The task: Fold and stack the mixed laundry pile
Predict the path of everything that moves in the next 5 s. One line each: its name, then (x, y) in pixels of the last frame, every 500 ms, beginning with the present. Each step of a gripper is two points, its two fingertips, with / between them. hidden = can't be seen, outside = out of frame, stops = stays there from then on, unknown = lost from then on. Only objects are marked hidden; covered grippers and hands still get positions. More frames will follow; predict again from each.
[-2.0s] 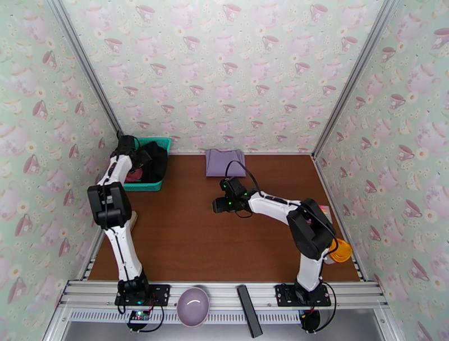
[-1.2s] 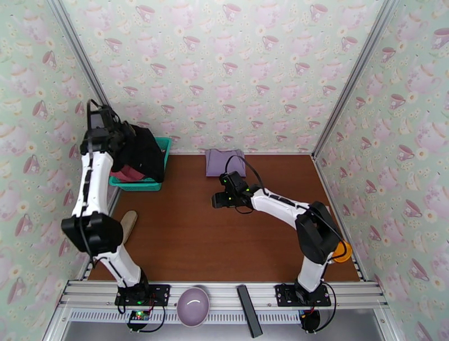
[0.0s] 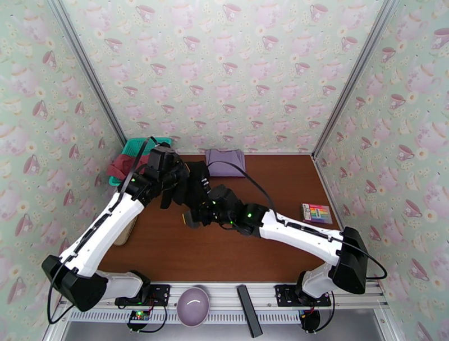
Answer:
black garment: (186, 185) (184, 188) (184, 188) (189, 192) (210, 202) (222, 208) stops
left gripper: (188, 172)/(186, 168) (185, 170)/(183, 167) (184, 173)/(182, 168) (185, 182)/(185, 172) (189, 197)/(188, 187) (194, 205)/(193, 195) (199, 205)/(197, 193) (198, 215)/(195, 197) (197, 225)/(193, 201) (199, 226)/(196, 209) (201, 226)/(198, 218)
right gripper: (187, 225)/(184, 214) (177, 203)/(175, 192) (182, 198)/(181, 193) (198, 194)/(197, 189) (216, 194)/(214, 190) (227, 196)/(226, 192) (231, 198)/(230, 195) (235, 197)/(234, 194) (239, 196)/(238, 192) stops

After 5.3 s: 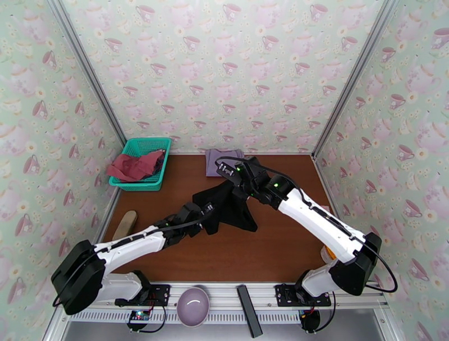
black garment: (225, 206) (200, 205) (196, 209) (207, 212) (214, 205) (222, 195) (220, 206) (216, 222) (217, 223) stops
left gripper: (202, 227)/(200, 223) (172, 208)/(170, 204) (149, 200)/(147, 196) (163, 201)/(162, 198) (180, 189)/(178, 187) (179, 201)/(177, 197) (180, 203)/(178, 200) (182, 201)/(180, 199) (183, 209)/(180, 207) (183, 217)/(181, 215) (184, 227)/(182, 225)
right gripper: (239, 195)/(237, 192) (240, 198)/(239, 194) (245, 205)/(244, 201) (249, 201)/(249, 198) (252, 194)/(254, 192) (260, 205)/(261, 202) (257, 207)/(258, 204) (250, 206)/(253, 203) (249, 213)/(251, 211) (247, 221)/(250, 219) (248, 229)/(250, 227)

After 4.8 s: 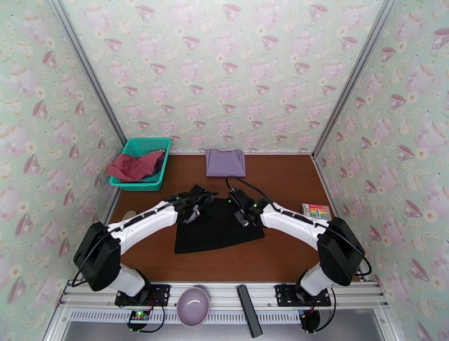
left gripper: (184, 222)/(182, 220) (185, 236)/(183, 234) (187, 246)/(185, 244) (196, 253)/(189, 246) (198, 242)/(191, 234) (199, 232)/(192, 226) (201, 227)/(197, 222) (207, 210)/(202, 205) (204, 209)/(200, 202) (204, 217)/(204, 208) (208, 220)/(208, 210)
right gripper: (246, 225)/(249, 223) (250, 235)/(253, 233) (250, 239)/(253, 236) (249, 246)/(245, 234) (246, 238)/(244, 225) (249, 232)/(248, 222) (251, 223)/(251, 218) (256, 218)/(256, 211) (256, 215)/(256, 205) (255, 217)/(255, 209) (255, 214)/(255, 210)

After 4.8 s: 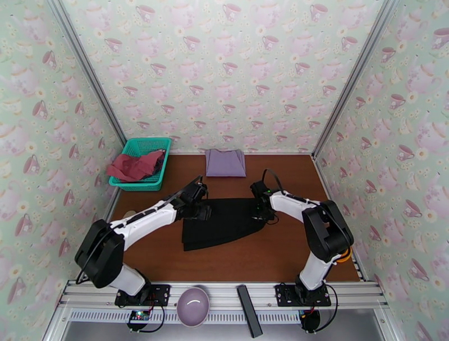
black garment: (222, 221) (223, 220) (221, 221) (218, 221) (217, 222) (216, 221) (215, 220) (215, 221) (215, 222) (215, 222) (212, 209)
left gripper: (207, 219)/(207, 209) (210, 221)/(210, 212) (219, 221)/(220, 212) (224, 219)/(224, 211) (222, 218)/(223, 210) (210, 220)/(211, 212) (200, 224)/(201, 216) (199, 221)/(199, 213) (190, 213)/(190, 203) (196, 220)/(196, 209) (206, 199)/(207, 192)
right gripper: (254, 218)/(254, 213) (256, 210)/(256, 206) (244, 206)/(243, 202) (231, 207)/(231, 203) (231, 209)/(230, 204) (230, 208)/(229, 203) (213, 214)/(212, 210) (199, 220)/(197, 214) (207, 216)/(205, 207) (225, 206)/(224, 196) (231, 206)/(231, 199)

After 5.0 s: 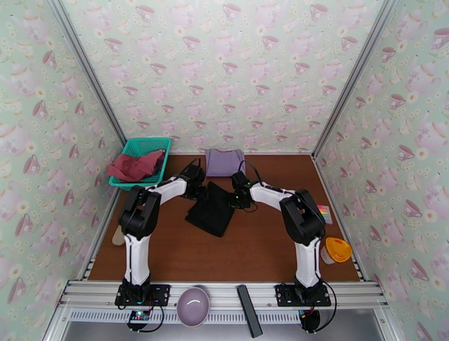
black garment: (212, 209) (218, 205) (221, 203) (221, 203) (220, 204) (219, 205) (218, 206) (217, 206) (216, 206) (217, 205) (220, 190)
left gripper: (206, 199)/(207, 192) (212, 186)/(214, 178) (214, 190)/(215, 181) (212, 205)/(211, 195) (210, 212)/(209, 201) (209, 213)/(208, 203) (207, 214)/(206, 204) (204, 214)/(204, 207) (201, 214)/(201, 209) (205, 210)/(205, 206) (208, 194)/(208, 191)
right gripper: (231, 206)/(231, 199) (235, 207)/(234, 198) (236, 205)/(236, 195) (236, 201)/(236, 192) (236, 201)/(235, 193) (235, 204)/(234, 198) (234, 207)/(233, 202) (233, 208)/(232, 203) (232, 209)/(231, 205) (231, 210)/(230, 205) (233, 193)/(233, 189)

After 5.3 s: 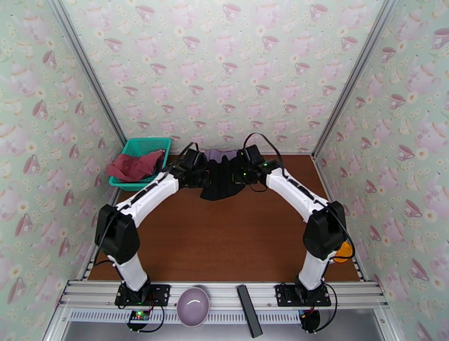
black garment: (222, 178) (225, 157) (226, 159) stops
red printed shirt: (135, 166) (135, 166) (135, 166) (135, 166) (135, 166) (135, 166) (135, 166) (138, 164) (143, 152) (156, 147) (170, 163)
left gripper: (209, 183)/(209, 180) (211, 162)/(211, 158) (212, 165)/(212, 161) (215, 160)/(215, 152) (180, 153)/(178, 144) (153, 151)/(149, 142) (151, 157)/(147, 151) (146, 153)/(144, 149) (139, 126)/(137, 121) (146, 106)/(144, 100) (161, 114)/(159, 108)
right gripper: (234, 181)/(234, 177) (239, 161)/(239, 158) (240, 163)/(240, 159) (239, 164)/(240, 155) (241, 173)/(242, 164) (238, 183)/(238, 174) (232, 189)/(232, 179) (234, 191)/(234, 181) (232, 192)/(232, 182) (215, 204)/(220, 189) (192, 220)/(204, 199)

